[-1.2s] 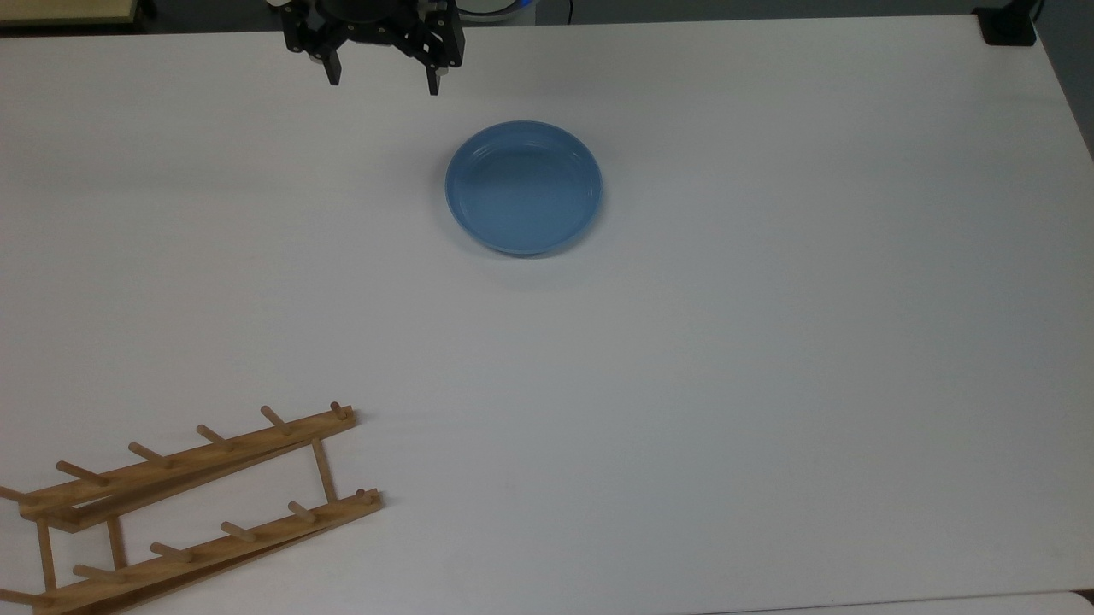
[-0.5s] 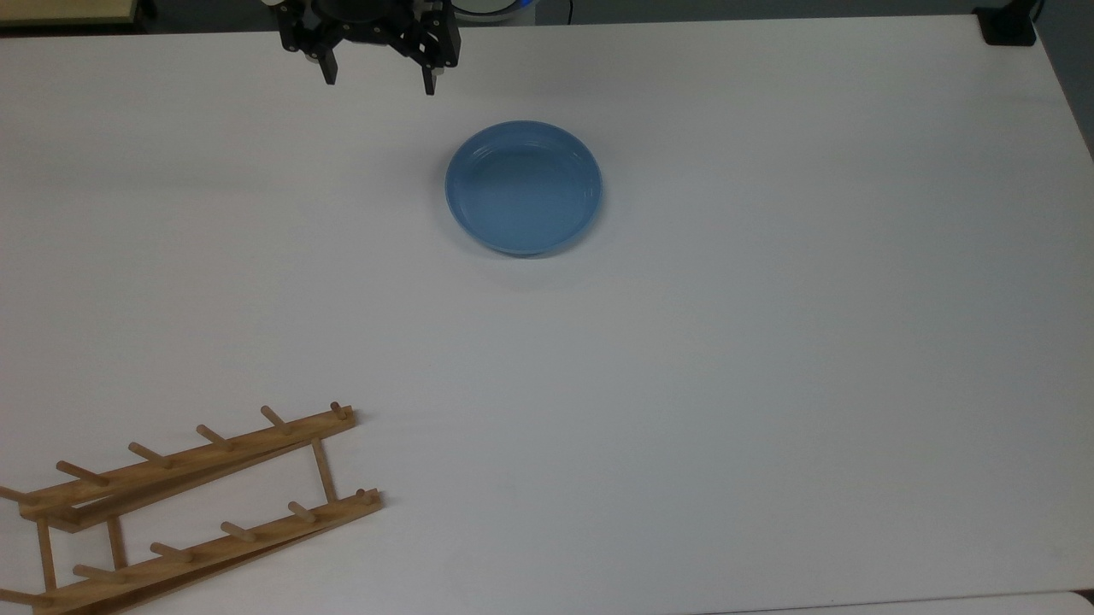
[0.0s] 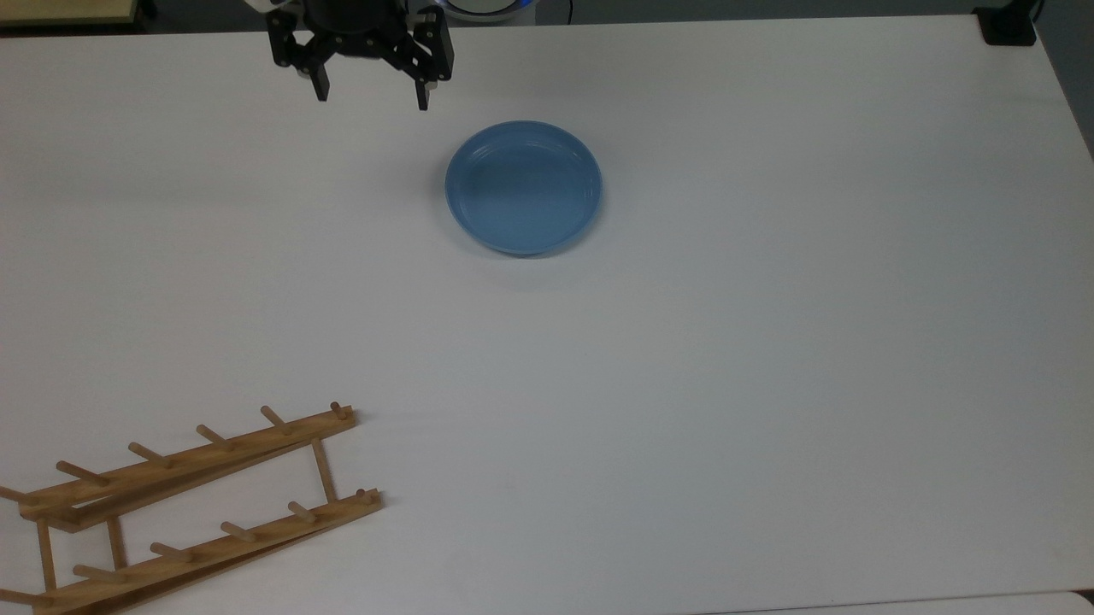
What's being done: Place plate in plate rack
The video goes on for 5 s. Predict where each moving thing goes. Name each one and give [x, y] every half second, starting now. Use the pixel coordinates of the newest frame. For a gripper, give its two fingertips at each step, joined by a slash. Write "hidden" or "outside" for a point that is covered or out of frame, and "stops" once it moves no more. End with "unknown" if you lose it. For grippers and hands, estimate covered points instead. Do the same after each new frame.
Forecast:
blue plate: [523, 188] [523, 188] [523, 188] [523, 188] [526, 192] [531, 206] [530, 229] [455, 298] [289, 354] [181, 389] [175, 421]
gripper: [328, 95]/[420, 103] [356, 147]/[441, 136] [382, 192]/[458, 173] [416, 231]/[478, 212] [451, 239]/[483, 227] [461, 236]/[472, 231] [452, 244]/[456, 242] [369, 294]/[375, 293] [180, 303]/[187, 305] [60, 300]/[66, 304] [91, 343]/[97, 346]

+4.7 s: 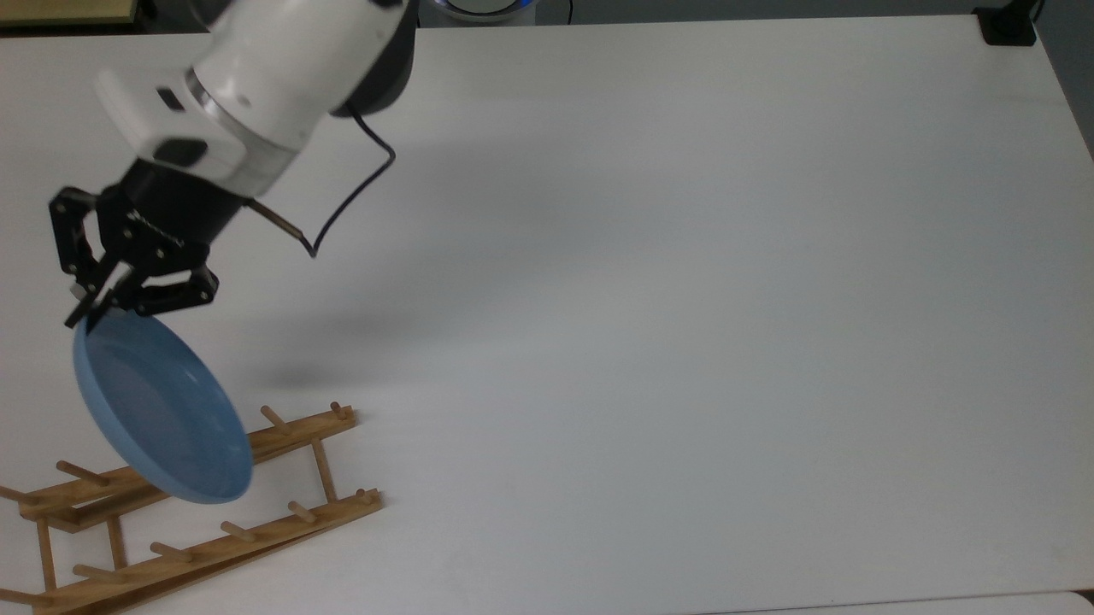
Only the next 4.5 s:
blue plate: [164, 405] [181, 430] [211, 446] [221, 448] stops
gripper: [72, 321]/[78, 324] [96, 348]/[102, 352] [133, 366]/[139, 370] [136, 372]/[165, 388] [135, 371]/[173, 393] [130, 371]/[184, 404] [171, 386]/[237, 427] [177, 354]/[264, 414] [381, 216]/[476, 257] [421, 114]/[512, 129]

